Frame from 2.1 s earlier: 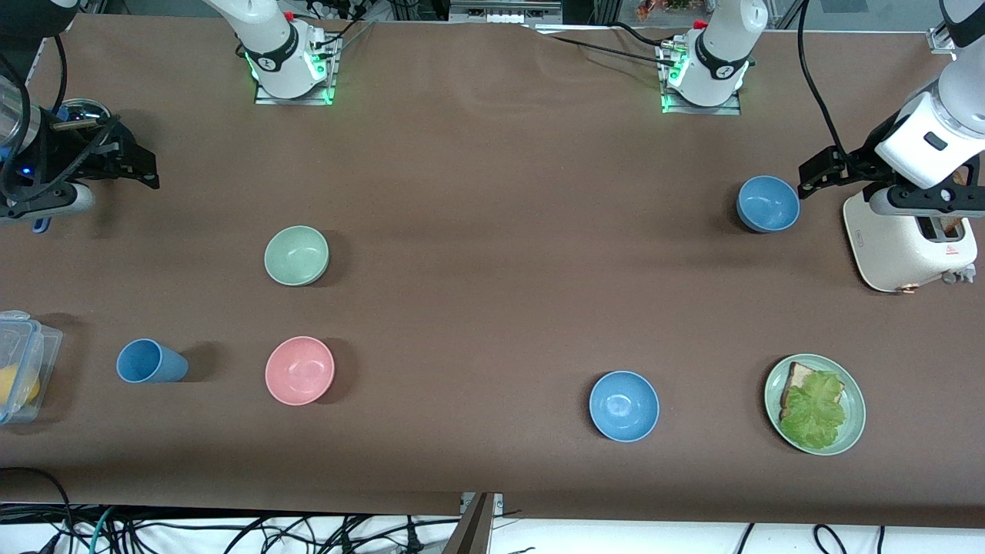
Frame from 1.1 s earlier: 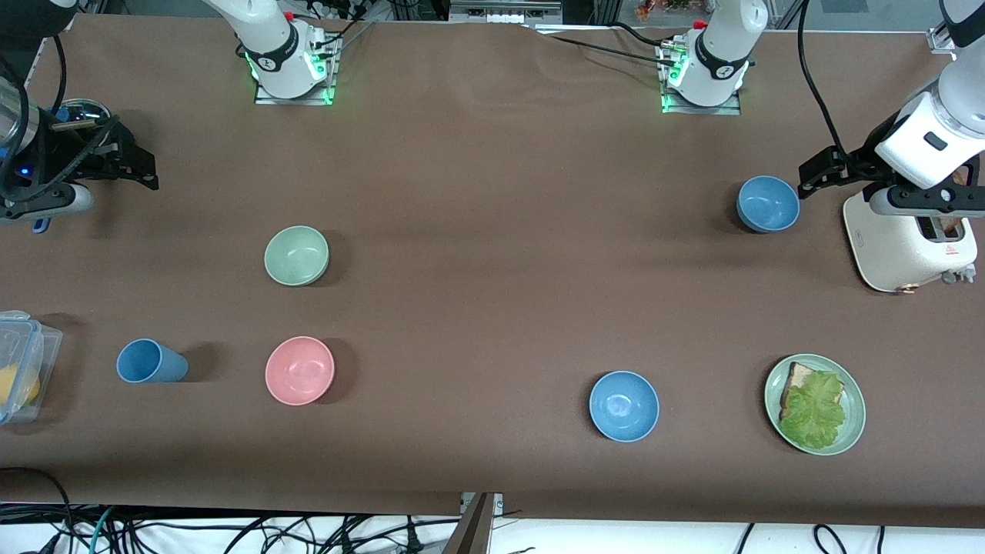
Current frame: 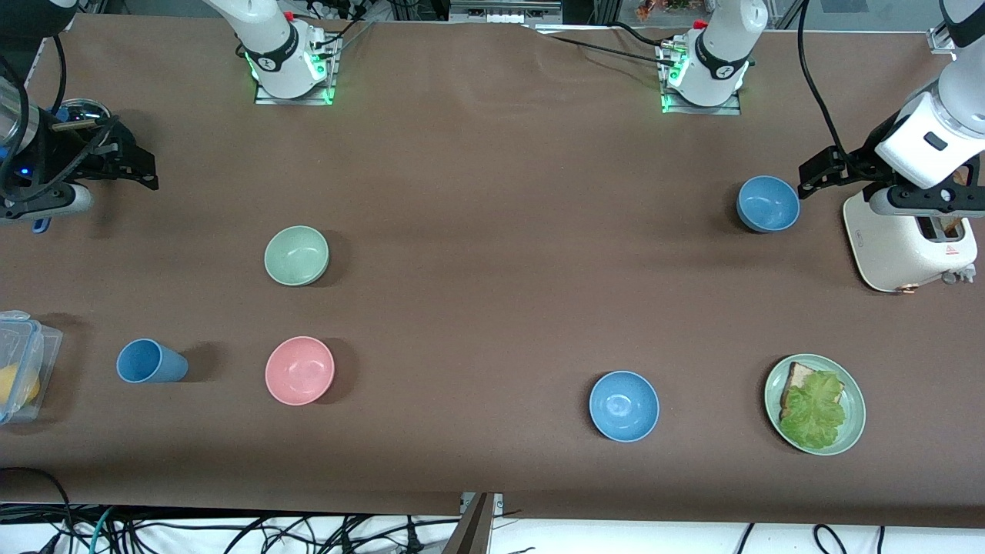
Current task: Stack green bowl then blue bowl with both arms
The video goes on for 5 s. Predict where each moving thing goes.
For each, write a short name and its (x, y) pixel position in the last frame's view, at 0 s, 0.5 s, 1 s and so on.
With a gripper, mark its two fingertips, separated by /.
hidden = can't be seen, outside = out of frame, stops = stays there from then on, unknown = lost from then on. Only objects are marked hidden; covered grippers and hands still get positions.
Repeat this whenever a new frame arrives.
robot's right gripper: (90, 195)/(153, 185) (90, 195)/(153, 185) (90, 195)/(153, 185) (90, 196)/(153, 185) (92, 196)/(155, 186) (117, 213)/(176, 202) (161, 249)/(214, 239) (213, 261)/(257, 255) (232, 251)/(270, 248) (243, 245)/(278, 244) (251, 245)/(284, 246)

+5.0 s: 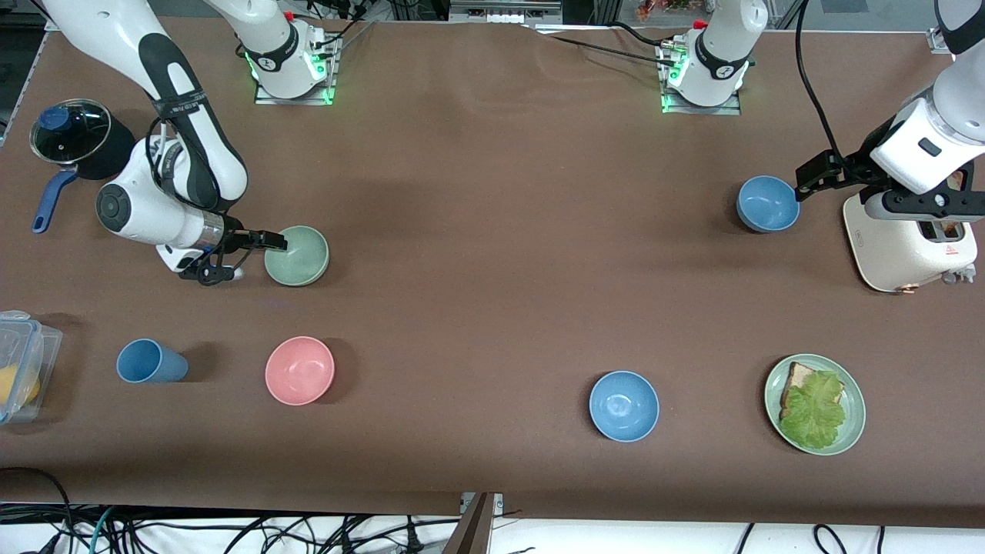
green bowl: (297, 255) (294, 254) (307, 253) (371, 250) (447, 245) (501, 246) (523, 247) (532, 246) stops
robot's right gripper: (250, 245)/(283, 246) (271, 247)/(281, 247) (283, 253)/(284, 253) (345, 251)/(347, 251) (427, 238)/(429, 239) (474, 238)/(476, 238) (499, 238)/(501, 238) (509, 235)/(513, 237) (502, 239)/(530, 249) (452, 265)/(493, 269) (333, 296)/(378, 289)

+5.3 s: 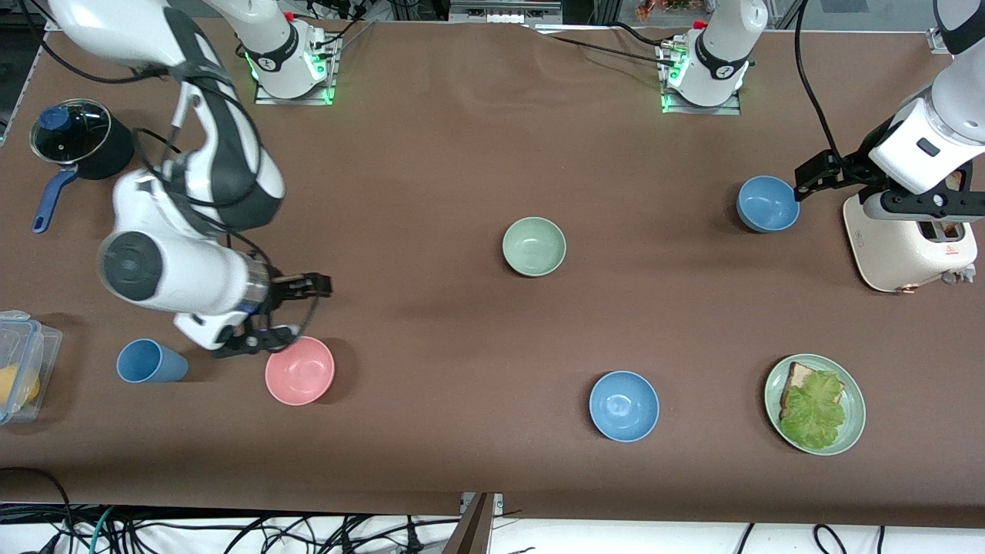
blue bowl: (768, 203) (768, 203) (768, 203) (768, 203) (767, 203) (765, 202) (762, 202) (736, 213) (682, 219) (580, 218) (545, 230)
robot's left gripper: (798, 194)/(858, 196) (793, 180)/(851, 182) (771, 213)/(824, 214) (767, 227)/(811, 235) (799, 215)/(837, 233) (774, 205)/(805, 223) (781, 215)/(787, 219) (778, 224)/(779, 225) (709, 240)/(711, 241) (600, 227)/(602, 228) (566, 238)/(568, 239)
robot's right gripper: (277, 302)/(324, 292) (173, 266)/(227, 259) (137, 241)/(198, 231) (86, 221)/(153, 214) (77, 204)/(144, 199) (83, 198)/(149, 193) stops

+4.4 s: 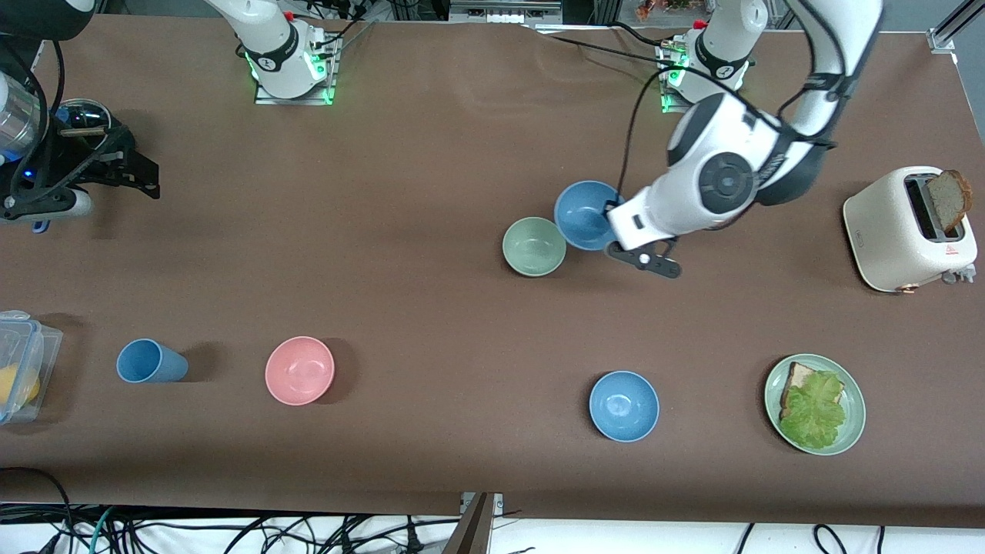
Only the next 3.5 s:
blue bowl: (589, 215) (554, 227) (532, 235) (533, 240) stops
robot's left gripper: (619, 226)/(621, 227) (570, 238)/(572, 239) (560, 242)/(562, 243) (559, 243)/(566, 244) (551, 246)/(588, 252) (618, 233)/(671, 238) (779, 228)/(840, 227) (788, 196)/(847, 197)

